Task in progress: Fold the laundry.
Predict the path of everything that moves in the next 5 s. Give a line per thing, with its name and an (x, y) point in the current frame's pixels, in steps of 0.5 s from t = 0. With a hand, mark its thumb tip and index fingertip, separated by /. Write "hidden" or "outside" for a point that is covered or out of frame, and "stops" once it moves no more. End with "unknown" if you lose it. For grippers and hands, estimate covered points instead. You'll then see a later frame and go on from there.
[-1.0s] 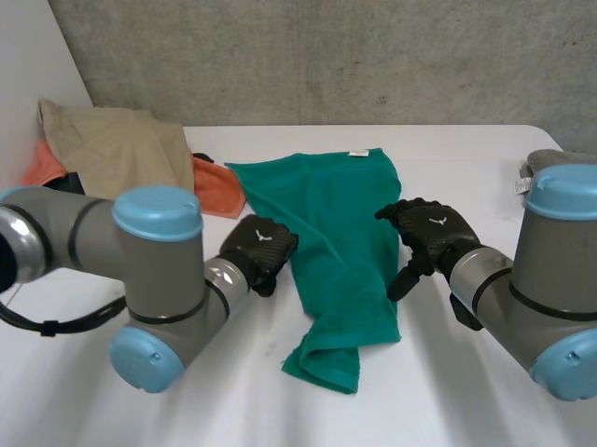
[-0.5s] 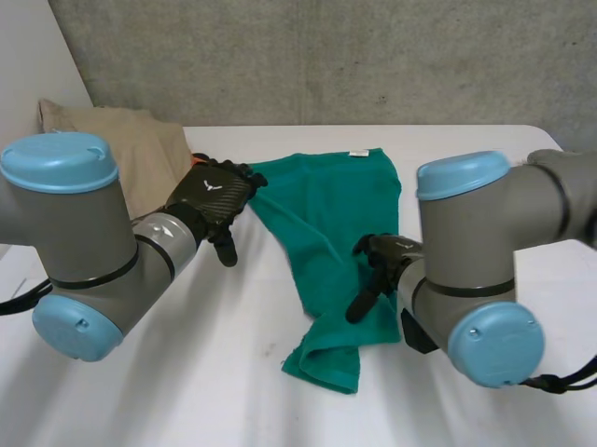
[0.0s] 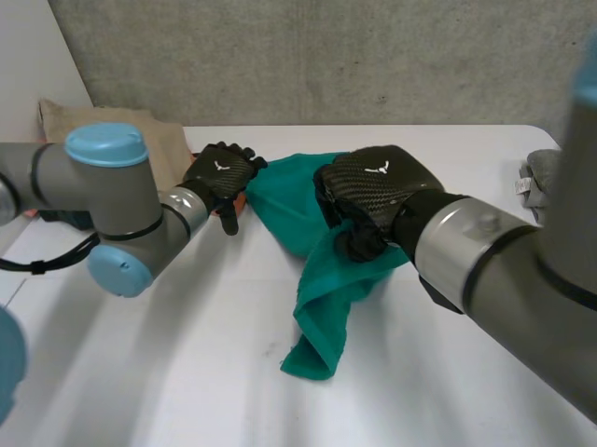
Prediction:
green towel: (325, 237) (324, 247) (314, 241) (285, 232) (308, 201) (319, 198) (321, 214) (324, 230) (323, 223) (288, 109) (308, 191)
left robot hand: (231, 232)/(264, 165) (224, 200)/(246, 158) (192, 157)/(199, 141) (186, 216)/(194, 200) (190, 218)/(201, 197) (188, 229)/(201, 207) (182, 246)/(196, 226) (176, 263)/(191, 246) (180, 213)/(189, 197) (139, 119)/(148, 101) (165, 247)/(182, 200)
right robot hand: (341, 244)/(334, 226) (364, 236)/(354, 218) (424, 204)/(415, 189) (418, 209)/(406, 195) (444, 207)/(430, 192) (459, 224)/(445, 208) (467, 252)/(453, 239) (474, 281)/(461, 269) (482, 227)/(468, 217) (476, 118)/(465, 100) (480, 229)/(468, 206)

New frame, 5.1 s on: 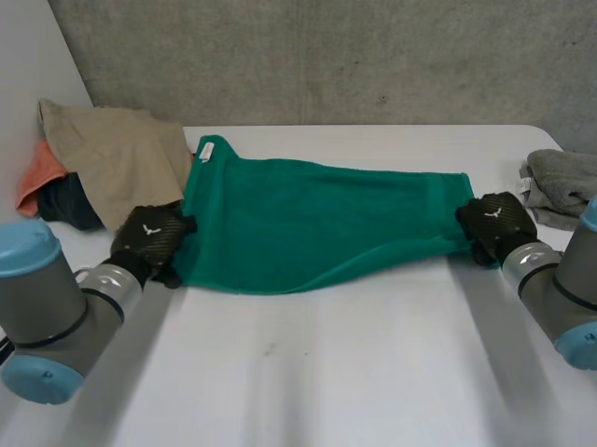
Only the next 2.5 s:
green towel: (315, 218) (315, 218) (315, 218) (316, 217) (319, 225) (328, 255)
left robot hand: (174, 284)/(193, 229) (165, 287)/(183, 244) (173, 284)/(194, 237) (174, 257)/(183, 239) (142, 281)/(158, 260) (137, 293)/(153, 274)
right robot hand: (481, 262)/(469, 238) (485, 265)/(472, 242) (484, 268)/(471, 245) (486, 270)/(472, 248) (491, 275)/(473, 250) (494, 289)/(468, 247)

